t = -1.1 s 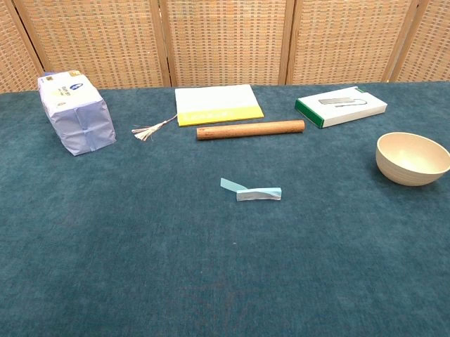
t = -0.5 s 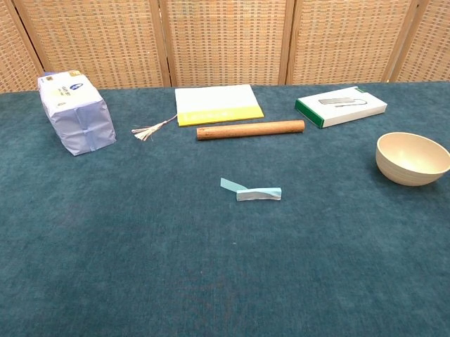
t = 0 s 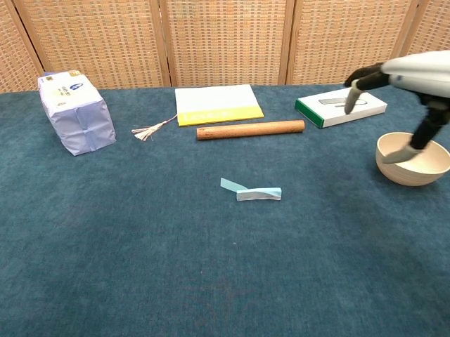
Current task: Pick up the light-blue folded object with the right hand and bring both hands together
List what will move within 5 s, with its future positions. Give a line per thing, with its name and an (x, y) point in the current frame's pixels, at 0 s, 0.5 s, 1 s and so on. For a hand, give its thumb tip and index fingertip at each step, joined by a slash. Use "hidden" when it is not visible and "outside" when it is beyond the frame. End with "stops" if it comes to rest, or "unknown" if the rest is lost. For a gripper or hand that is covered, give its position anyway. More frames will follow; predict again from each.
light-blue sticky note pad: (259, 194) (259, 194) (259, 194) (259, 194) (259, 194) (256, 194) (242, 183) (220, 160) (215, 144) (217, 140) (220, 139)
translucent light-blue strip: (235, 187) (235, 187) (235, 187) (235, 187) (235, 187) (236, 187) (222, 179) (194, 154) (188, 138) (189, 134) (192, 135)
left robot hand: outside outside outside outside outside outside outside (94, 95)/(123, 32) (118, 118)/(143, 66) (152, 138)/(172, 100) (170, 139)/(184, 112)
right robot hand: (384, 160)/(347, 112) (278, 185)/(262, 153) (261, 198)/(250, 171) (264, 195)/(255, 178) (269, 197)/(263, 185) (269, 195)/(266, 188) (256, 181)/(251, 176) (234, 157)/(230, 151) (229, 143)/(226, 136) (230, 138)/(227, 131) (233, 137)/(230, 130)

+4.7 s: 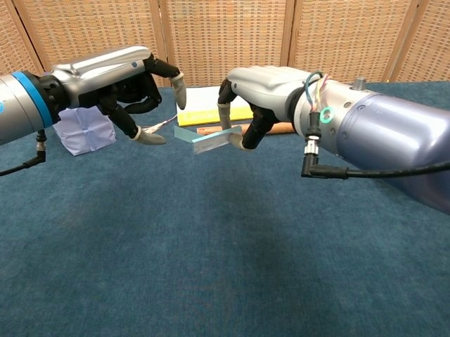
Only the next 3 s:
light-blue sticky note pad: (217, 140) (222, 139) (226, 139) (229, 138) (231, 138) (247, 134) (259, 150)
translucent light-blue strip: (188, 135) (194, 134) (198, 134) (200, 134) (204, 133) (171, 131) (99, 126)
left robot hand: (165, 141)/(182, 107) (174, 138)/(186, 115) (184, 136)/(189, 122) (190, 136)/(194, 125) (195, 132)/(196, 126) (157, 127)/(160, 123) (87, 125)/(85, 118)
right robot hand: (230, 137)/(227, 131) (235, 137)/(232, 130) (240, 136)/(237, 130) (242, 136)/(239, 129) (244, 135)/(241, 129) (261, 131)/(257, 126) (272, 147)/(267, 141)

